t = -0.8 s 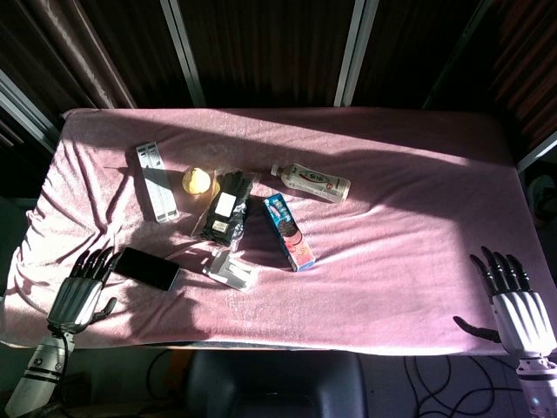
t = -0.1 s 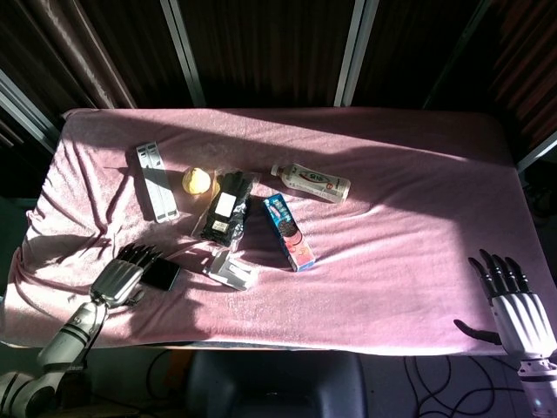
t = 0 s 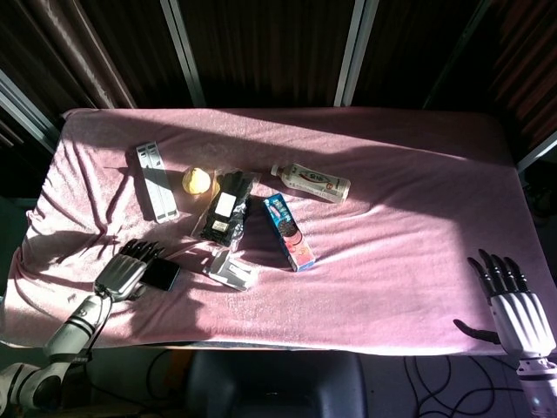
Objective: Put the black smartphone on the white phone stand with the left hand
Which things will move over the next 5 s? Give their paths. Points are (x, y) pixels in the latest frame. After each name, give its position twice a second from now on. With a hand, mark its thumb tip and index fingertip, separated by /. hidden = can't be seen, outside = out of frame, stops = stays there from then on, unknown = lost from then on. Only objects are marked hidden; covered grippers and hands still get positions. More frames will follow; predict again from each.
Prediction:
black smartphone: (146, 268) (146, 268) (147, 269) (148, 270) (148, 263) (152, 254) (187, 256) (219, 254) (218, 249) (218, 250) (222, 254)
left robot hand: (144, 287)/(164, 248) (140, 287)/(159, 251) (140, 285)/(158, 253) (142, 284)/(159, 253) (145, 279)/(159, 246) (155, 272)/(166, 237) (190, 276)/(206, 243) (215, 273)/(231, 240) (215, 267)/(229, 235) (214, 269)/(227, 237) (217, 271)/(230, 242)
right robot hand: (453, 320)/(467, 258) (450, 324)/(462, 260) (449, 325)/(459, 262) (446, 326)/(456, 263) (444, 327)/(453, 263) (442, 327)/(451, 263) (440, 328)/(447, 265) (440, 328)/(448, 265) (444, 325)/(453, 262) (445, 323)/(456, 260) (447, 324)/(458, 260)

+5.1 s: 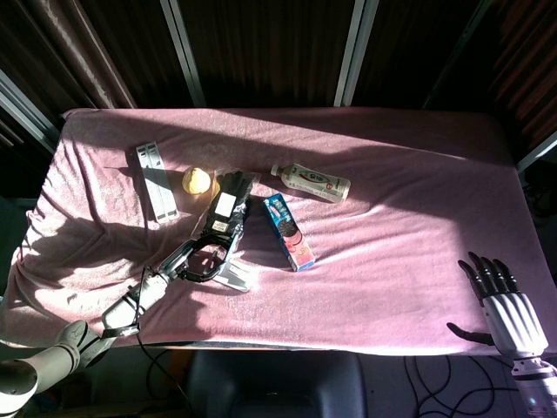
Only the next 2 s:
left robot hand: (218, 272)/(231, 243) (220, 273)/(234, 246) (220, 273)/(231, 235) (215, 280)/(225, 231) (171, 290)/(179, 241)

